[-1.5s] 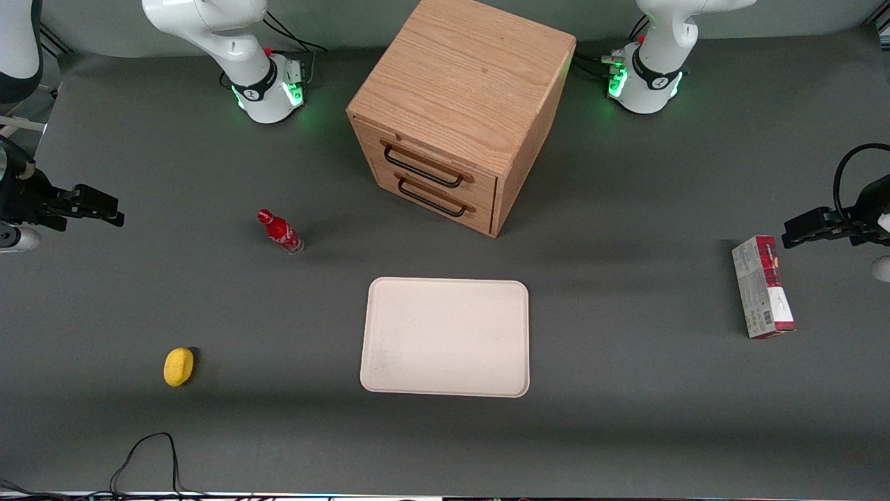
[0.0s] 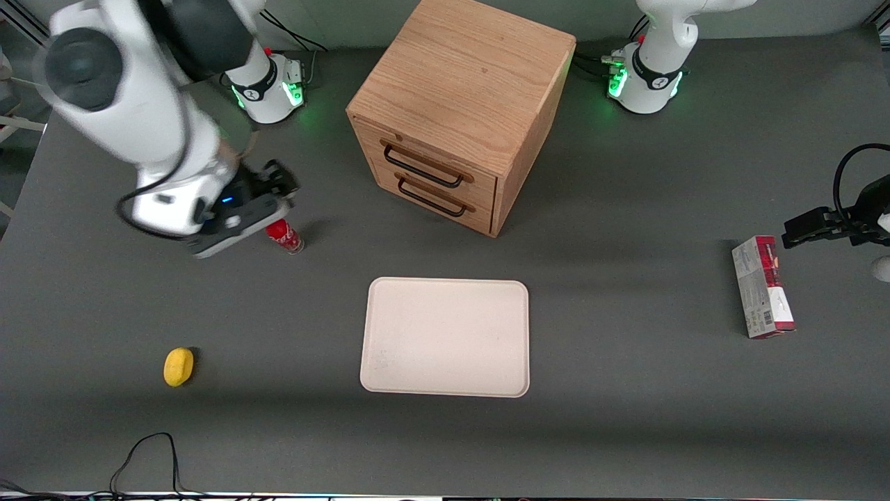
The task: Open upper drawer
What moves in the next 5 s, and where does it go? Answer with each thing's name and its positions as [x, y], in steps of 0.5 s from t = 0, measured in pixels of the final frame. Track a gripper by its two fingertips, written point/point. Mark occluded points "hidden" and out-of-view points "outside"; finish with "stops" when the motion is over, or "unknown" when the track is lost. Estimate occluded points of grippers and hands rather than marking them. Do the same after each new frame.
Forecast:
wooden upper drawer with black handle: [453, 110] [453, 110] [453, 110] [453, 110] [453, 110] [453, 110] [453, 110] [450, 117] [439, 138] [427, 159] [418, 176]
gripper: [241, 230]/[290, 203] [343, 189]/[381, 154] [373, 185]/[402, 145] [382, 182]/[409, 140] [391, 198]/[416, 159] [398, 203]/[421, 166] [396, 209]/[420, 172] [393, 213]/[416, 178] [379, 237]/[404, 201] [368, 263]/[393, 226] [355, 281]/[382, 245]

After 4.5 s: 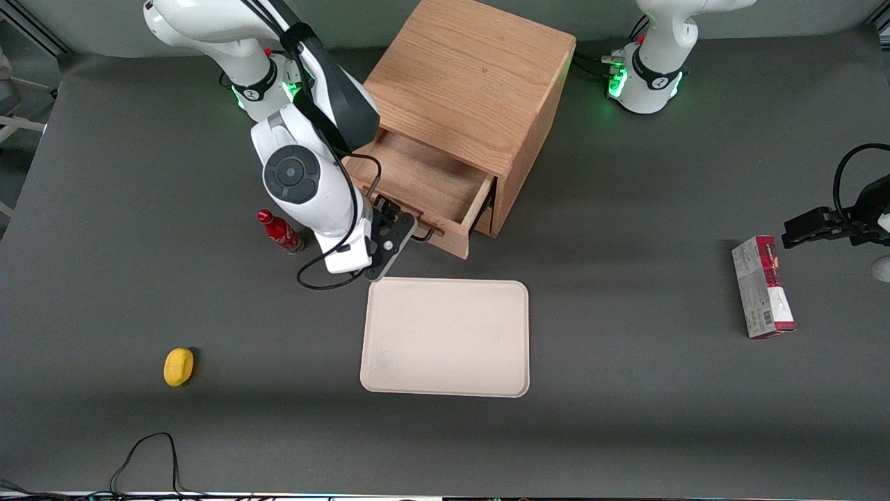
wooden upper drawer with black handle: [427, 159] [418, 176] [410, 191] [403, 203] [397, 214] stops
gripper: [368, 263]/[393, 226] [355, 281]/[382, 245] [341, 298]/[370, 262] [332, 308]/[362, 273] [319, 321]/[351, 287] [312, 321]/[345, 285] [250, 316]/[292, 278] [157, 286]/[211, 259] [95, 257]/[147, 246] [76, 240]/[126, 232] [65, 239]/[117, 235]

